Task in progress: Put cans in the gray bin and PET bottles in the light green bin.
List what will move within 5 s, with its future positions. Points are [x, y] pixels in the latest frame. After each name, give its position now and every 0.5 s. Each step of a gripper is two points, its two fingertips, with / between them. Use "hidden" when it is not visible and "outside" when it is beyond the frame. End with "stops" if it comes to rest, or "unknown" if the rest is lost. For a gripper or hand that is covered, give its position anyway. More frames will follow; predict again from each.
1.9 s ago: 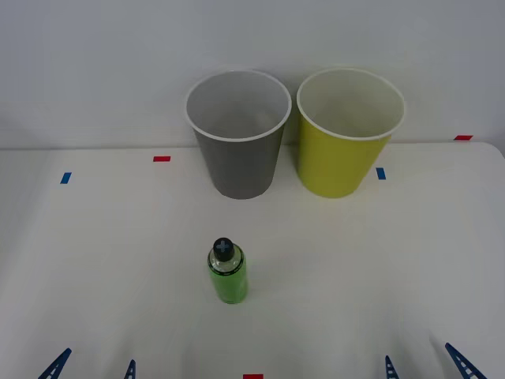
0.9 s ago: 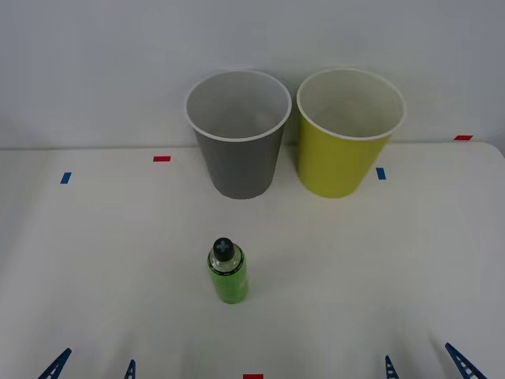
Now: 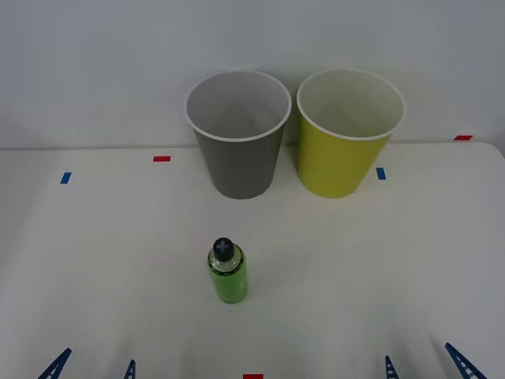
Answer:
robot's left gripper: [130, 364]/[71, 352] [130, 364]/[71, 352] [130, 364]/[71, 352] [130, 364]/[71, 352] [134, 364]/[76, 353] [141, 348]/[88, 325] [184, 337]/[138, 303] [213, 325]/[171, 287] [234, 305]/[194, 268] [246, 290]/[206, 254] [260, 284]/[220, 247]

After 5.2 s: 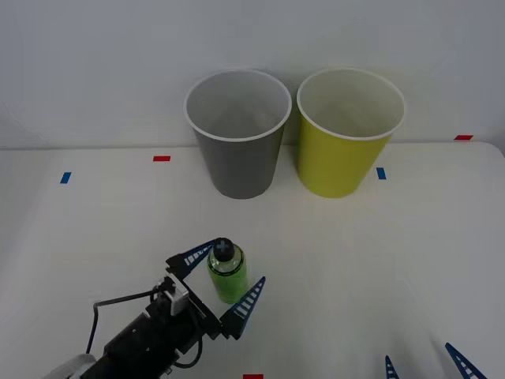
green PET bottle with black cap: [228, 272] [228, 272] [227, 267] [226, 253] [226, 234] [215, 184] [239, 125] [268, 68] [310, 42] [342, 24] [374, 20]
robot's left gripper: [261, 279]/[222, 242] [259, 268]/[231, 242] [247, 259]/[240, 252] [243, 242]/[236, 236] [245, 225]/[237, 218] [233, 175]/[224, 170] [253, 116]/[243, 111] [287, 60]/[276, 56] [330, 28]/[318, 25] [352, 18]/[341, 15] [401, 8]/[388, 5]

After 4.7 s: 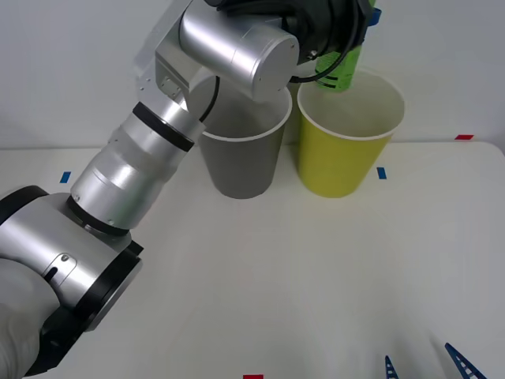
green PET bottle with black cap: [350, 19] [391, 21] [392, 24] [388, 28] [385, 30] hidden hidden hidden [328, 149] stops
robot's left gripper: [370, 10]/[358, 8] [408, 9]/[395, 6] [409, 11]/[397, 9] [402, 18]/[391, 15] [402, 17]/[390, 13] [420, 22]/[377, 10] [434, 42]/[373, 25] [381, 72]/[324, 51] [313, 109]/[259, 89] [276, 154]/[220, 136] [234, 173]/[177, 154]

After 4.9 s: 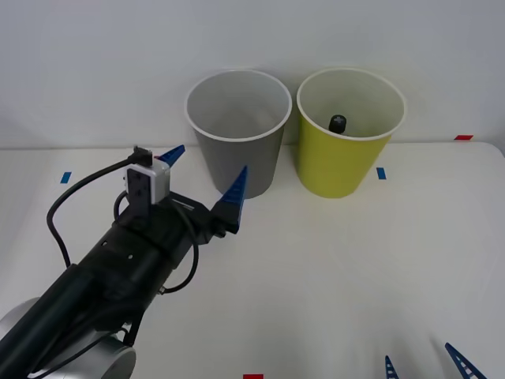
robot's left gripper: [240, 171]/[183, 151] [200, 227]/[146, 212] [183, 277]/[131, 261] [164, 311]/[112, 297] [154, 331]/[100, 319] [152, 343]/[97, 332] stops

